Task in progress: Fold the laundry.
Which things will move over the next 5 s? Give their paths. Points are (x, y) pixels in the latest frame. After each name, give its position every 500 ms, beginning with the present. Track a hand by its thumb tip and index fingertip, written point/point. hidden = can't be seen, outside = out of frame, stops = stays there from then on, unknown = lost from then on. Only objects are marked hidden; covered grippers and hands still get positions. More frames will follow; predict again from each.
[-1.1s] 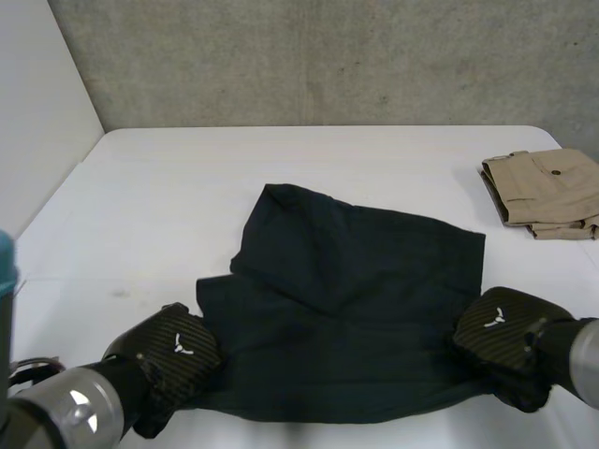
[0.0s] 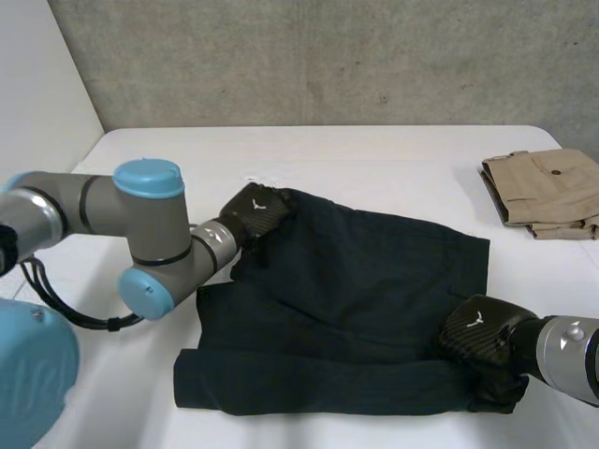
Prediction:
dark green shorts: (341, 315) (337, 314) (336, 311) (338, 306) (341, 301) (339, 297) (343, 283) (345, 275) (345, 272) (350, 273) (384, 279)
left robot hand: (262, 256)/(290, 206) (249, 255)/(274, 209) (236, 273)/(259, 227) (223, 319)/(248, 267) (210, 365)/(236, 307) (178, 339)/(215, 269) (266, 213)/(279, 180) (264, 217)/(288, 150) (251, 275)/(279, 180) (243, 291)/(267, 199) (248, 291)/(272, 201)
right robot hand: (474, 393)/(440, 348) (473, 392)/(439, 348) (473, 387)/(439, 344) (475, 378)/(442, 334) (477, 369)/(445, 324) (505, 355)/(469, 311) (444, 247)/(420, 220) (458, 224)/(442, 155) (467, 304)/(449, 224) (466, 305)/(453, 259) (478, 242)/(455, 203)

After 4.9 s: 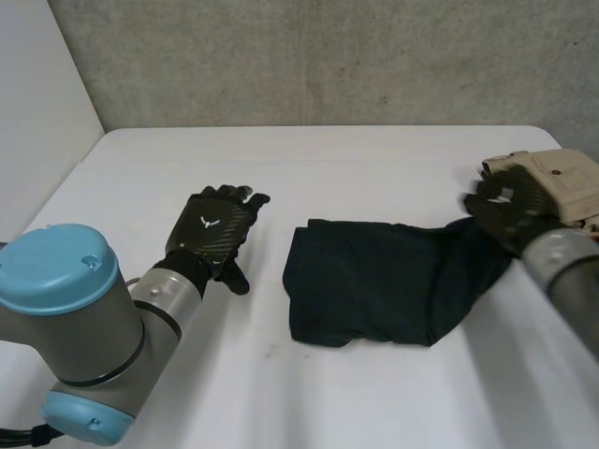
dark green shorts: (389, 278) (363, 283) (336, 288) (336, 288) (336, 288) (336, 288) (332, 286) (317, 264) (389, 223) (510, 64) (554, 173)
left robot hand: (242, 289)/(267, 198) (271, 298)/(292, 211) (299, 308)/(317, 224) (302, 318)/(315, 242) (297, 295)/(330, 205) (290, 268)/(345, 160) (289, 269)/(343, 161) (294, 268)/(343, 160) (293, 268)/(343, 160) (293, 268)/(343, 162) (296, 282)/(344, 181)
right robot hand: (489, 236)/(466, 201) (435, 267)/(411, 211) (382, 298)/(357, 221) (387, 307)/(365, 234) (405, 308)/(382, 224) (397, 342)/(371, 253) (376, 348)/(349, 264) (364, 296)/(340, 239) (426, 236)/(405, 195) (558, 80)/(543, 28) outside

